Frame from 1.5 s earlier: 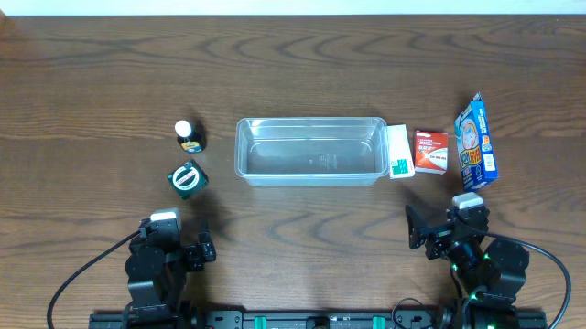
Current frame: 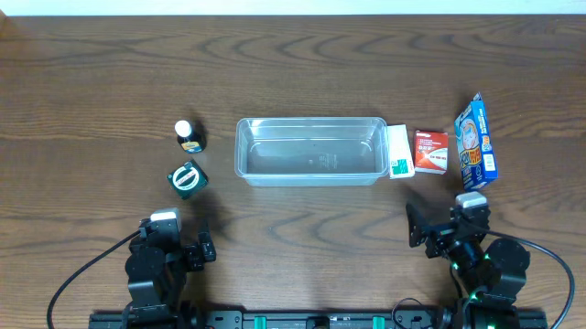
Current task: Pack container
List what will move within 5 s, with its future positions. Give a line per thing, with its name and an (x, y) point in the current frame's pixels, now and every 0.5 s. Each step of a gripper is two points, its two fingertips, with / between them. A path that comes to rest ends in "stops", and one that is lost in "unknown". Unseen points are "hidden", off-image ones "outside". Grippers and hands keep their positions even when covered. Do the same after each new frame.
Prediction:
large blue box: (475, 143) (475, 143) (475, 143) (475, 144) (474, 149) (482, 139) (388, 119) (331, 107) hidden hidden (331, 127)
robot's right gripper: (410, 204)/(453, 195) (440, 168)/(488, 170) (457, 97)/(498, 103) (463, 117)/(499, 125) (477, 135)/(484, 136) (488, 129)/(488, 129) (388, 88)/(388, 88) (335, 111)/(335, 111) (329, 124)/(329, 124) (323, 120)/(323, 120) (328, 127)/(328, 126)

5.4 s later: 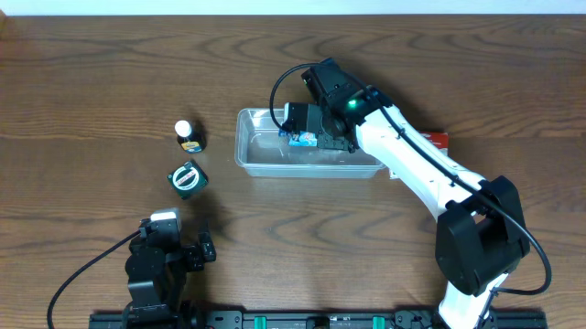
large blue box: (328, 131) (334, 128) (338, 125) stops
robot's right gripper: (328, 130)/(329, 121) (336, 127)/(336, 122) (344, 115)/(344, 110) (342, 140)/(342, 102) (333, 117)/(333, 117) (325, 120)/(325, 120) (336, 101)/(336, 101) (342, 101)/(342, 101) (346, 113)/(346, 113) (333, 112)/(333, 112) (347, 99)/(347, 99)

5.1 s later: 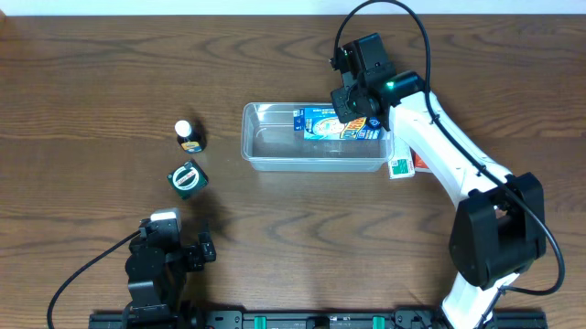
large blue box: (339, 123) (337, 129) (336, 135) (334, 141) stops
small red box: (430, 152) (430, 152) (430, 152) (430, 152) (430, 152) (431, 152) (434, 154) (429, 149) (405, 124) (375, 120) (370, 133)
robot's right gripper: (347, 99)/(347, 99) (344, 113)/(344, 113) (354, 105)/(356, 105) (405, 115)/(431, 118) (416, 119)/(455, 127) (411, 139)/(448, 147) (417, 146)/(448, 154) (419, 150)/(444, 157) (416, 117)/(441, 118) (357, 120)/(381, 114) (358, 133)/(380, 134)

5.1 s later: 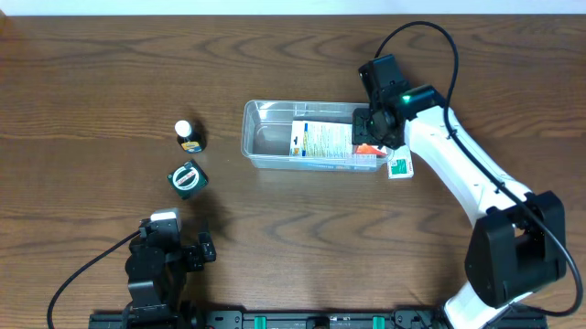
clear plastic container: (318, 135) (318, 135) (318, 135) (312, 135) (306, 135) stops
large blue box: (334, 141) (334, 141) (334, 141) (329, 141) (324, 141) stops
small red box: (370, 136) (367, 137) (367, 137) (362, 137) (357, 137) stops
white and green medicine box: (399, 152) (399, 152) (399, 152) (399, 152) (399, 152) (399, 152) (403, 151) (420, 147) (421, 148) (422, 149) (424, 125)
robot's right gripper: (358, 133)/(381, 134) (353, 129)/(386, 132) (415, 108)/(452, 119) (402, 131)/(431, 138) (384, 123)/(418, 129) (387, 140)/(427, 142) (388, 156)/(425, 158) (409, 151)/(445, 153) (408, 148)/(437, 141) (411, 148)/(429, 146) (419, 122)/(436, 120)

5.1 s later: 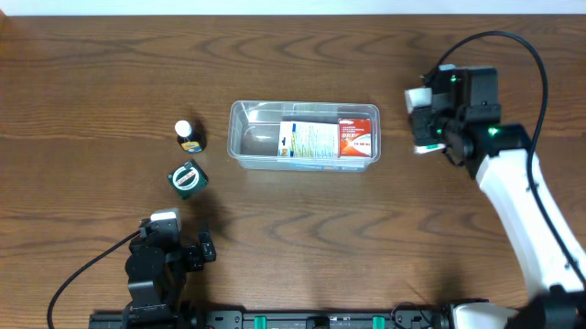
clear plastic container: (304, 135) (304, 135) (304, 135) (304, 135) (304, 135) (304, 135) (304, 135) (304, 138) (303, 145) stops
white and green medicine box: (424, 121) (342, 112) (292, 120) (266, 139) (266, 139) (266, 139) (266, 139) (266, 143) (266, 154) (266, 152) (264, 147)
robot's right gripper: (410, 117)/(428, 114) (321, 116)/(336, 105) (292, 123)/(311, 102) (291, 127)/(305, 108) (287, 136)/(308, 120) (282, 104)/(303, 84) (270, 143)/(286, 121) (269, 156)/(280, 127) (268, 159)/(277, 135) (274, 165)/(281, 141) (280, 156)/(284, 144)

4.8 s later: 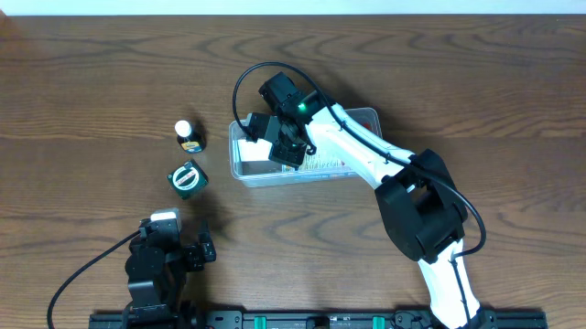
white and green medicine box: (265, 149) (264, 145) (265, 145) (267, 157) (267, 160) stops
robot's right gripper: (279, 162)/(285, 141) (280, 154)/(283, 144) (282, 143)/(286, 131) (299, 149)/(310, 129) (269, 158)/(280, 130) (270, 167)/(280, 142) (272, 171)/(279, 152) (271, 165)/(274, 158) (268, 165)/(273, 152) (251, 173)/(260, 146) (259, 172)/(268, 150)

